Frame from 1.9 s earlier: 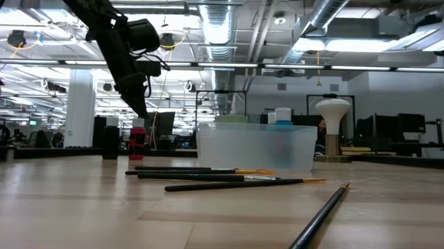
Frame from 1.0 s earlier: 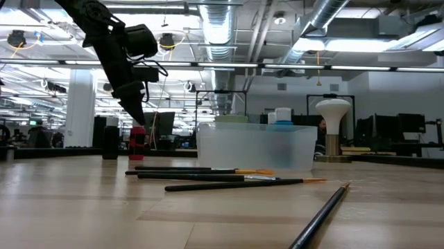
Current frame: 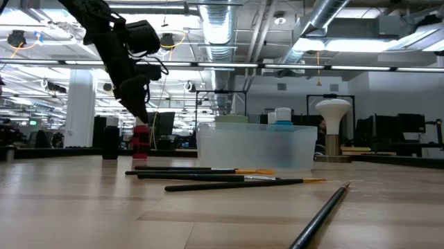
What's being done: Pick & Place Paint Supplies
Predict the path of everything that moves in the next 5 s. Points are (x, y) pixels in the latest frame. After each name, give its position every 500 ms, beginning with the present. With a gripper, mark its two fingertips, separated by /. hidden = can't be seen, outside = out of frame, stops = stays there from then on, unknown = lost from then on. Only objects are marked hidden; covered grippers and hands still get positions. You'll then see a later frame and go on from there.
red paint bottle: (141, 139) (178, 98) (215, 58) (250, 46) (252, 75) (247, 108) (249, 119) (253, 121) (254, 125) (252, 133) (252, 132)
robot's left gripper: (145, 122)/(148, 122) (178, 82)/(181, 80) (206, 34)/(210, 26) (238, 33)/(242, 23) (243, 55)/(247, 48) (243, 90)/(248, 88) (248, 98)/(252, 97) (251, 100)/(256, 100) (251, 102)/(256, 102) (250, 111)/(255, 111) (251, 110)/(255, 110)

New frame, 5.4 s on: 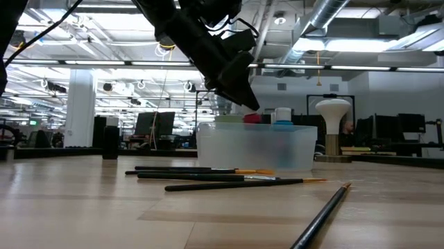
red paint bottle: (253, 131) (248, 144) (246, 154) (246, 154) (246, 154) (246, 154) (246, 154) (245, 154) (244, 147) (242, 137) (240, 127)
robot's left gripper: (252, 108)/(258, 108) (252, 92)/(259, 92) (234, 55)/(238, 45) (246, 71)/(254, 59) (243, 104)/(253, 99) (243, 128)/(253, 128) (244, 137)/(255, 137) (244, 146)/(254, 148) (237, 156)/(247, 159) (230, 166)/(237, 167) (236, 146)/(243, 145)

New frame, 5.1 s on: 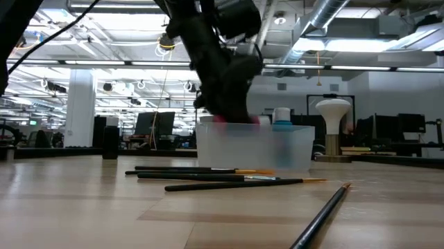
red paint bottle: (239, 124) (246, 53) hidden hidden hidden hidden hidden hidden hidden hidden hidden
robot's left gripper: (239, 134)/(245, 132) (257, 34)/(262, 26) outside outside outside outside outside outside outside outside outside
robot's right gripper: outside outside outside outside outside outside outside outside/(280, 9) outside outside outside

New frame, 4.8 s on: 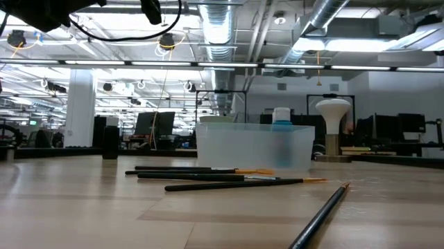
red paint bottle: hidden hidden hidden hidden hidden (269, 16) (261, 43) (263, 70) (268, 95) (277, 106) (280, 111)
robot's right gripper: outside outside outside outside outside (250, 17)/(251, 24) (250, 17)/(250, 25) (248, 49)/(250, 55) (253, 75)/(255, 78) (258, 84)/(260, 87) (259, 86)/(261, 89)

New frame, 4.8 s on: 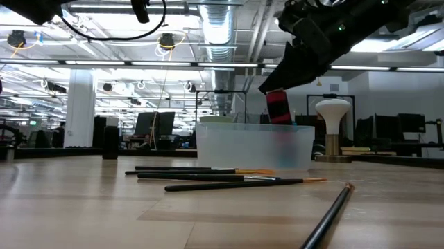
red paint bottle: (279, 110) (281, 112) (283, 115) (284, 119) (286, 123) (289, 127) (292, 131) (292, 134) (293, 138) stops
robot's right gripper: (262, 90)/(263, 92) (260, 87)/(262, 90) (266, 93)/(269, 97) (268, 97)/(271, 101) (269, 100)/(272, 102) (274, 107)/(276, 109) (276, 109)/(278, 111) stops

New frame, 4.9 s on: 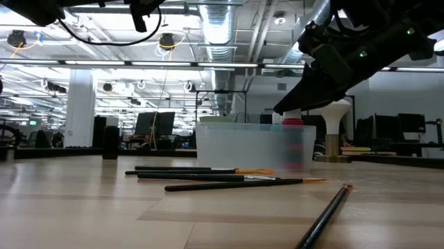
black paint bottle: (111, 139) (111, 139) (111, 139) (111, 139) (111, 139) (111, 139) (111, 139) (111, 139) (118, 131) (128, 117) (148, 77)
robot's left gripper: outside outside (182, 9)/outside (153, 40)/(157, 24) (132, 75)/(140, 68) (131, 88)/(137, 81) (124, 105)/(132, 102) (119, 118)/(127, 115) (119, 128)/(124, 126) (134, 106)/(138, 103) (150, 68)/(153, 62)
robot's right gripper: (277, 111)/(279, 113) (264, 65)/(265, 75) outside outside outside outside outside/(377, 6) outside/(376, 6) outside/(376, 6) outside/(376, 7) outside/(369, 5)

